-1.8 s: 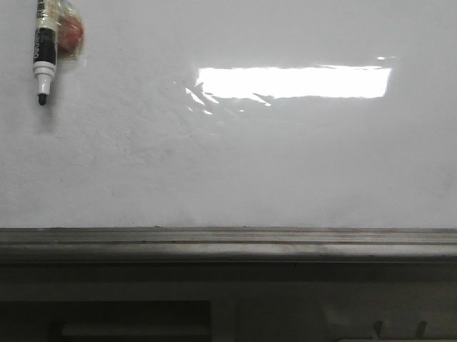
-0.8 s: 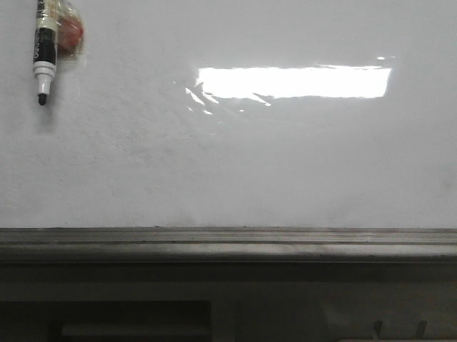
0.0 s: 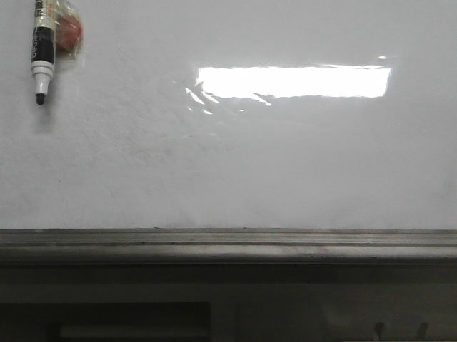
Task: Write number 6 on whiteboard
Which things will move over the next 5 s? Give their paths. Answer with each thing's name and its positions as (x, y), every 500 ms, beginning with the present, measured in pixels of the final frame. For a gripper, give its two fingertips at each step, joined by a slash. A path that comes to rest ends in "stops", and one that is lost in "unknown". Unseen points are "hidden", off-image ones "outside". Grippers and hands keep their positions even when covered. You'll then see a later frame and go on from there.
black marker with taped red magnet: (51, 37) (51, 37) (51, 38) (51, 41) (51, 45) (74, 53) (130, 68) (175, 78) (170, 72) (165, 66) (236, 9)
left gripper: outside outside outside outside outside (77, 75)/(65, 78) (116, 108)/(105, 98) (150, 129)/(139, 109) (159, 106)/(148, 86) (169, 83)/(156, 63) outside
right gripper: outside outside outside outside outside outside outside (255, 4)/(244, 37) (220, 12)/(227, 42) (186, 20)/(210, 47) outside

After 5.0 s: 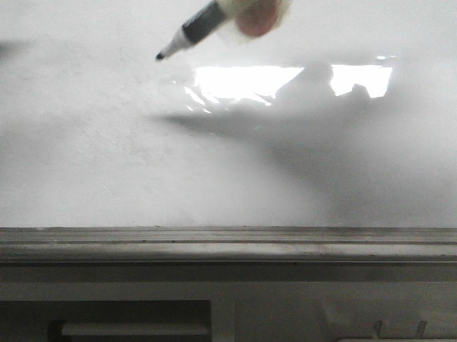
black marker with taped red magnet: (236, 9) (237, 47) (255, 63) (263, 50) (240, 37) (255, 20) (252, 21) (246, 25) (245, 26) (230, 21) (93, 27)
left gripper: outside outside outside outside outside (131, 20)/(124, 3) (177, 36)/(167, 17) (235, 57)/(219, 35) (248, 69)/(231, 41) (240, 62)/(224, 37) (114, 57)/(97, 54)
right gripper: outside outside (280, 29)/(301, 45) (288, 15)/(311, 30) (258, 9)/(281, 24) outside outside outside outside outside outside

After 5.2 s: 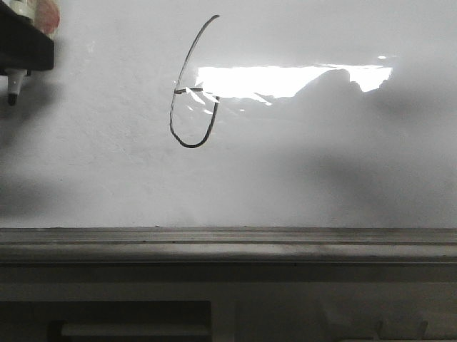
black marker with taped red magnet: (27, 30) (32, 33) (37, 36) (41, 38) stops
left gripper: (52, 56)/(34, 63) (57, 41)/(40, 42) (62, 27)/(47, 22) (66, 16)/(51, 6) outside outside outside outside outside outside outside

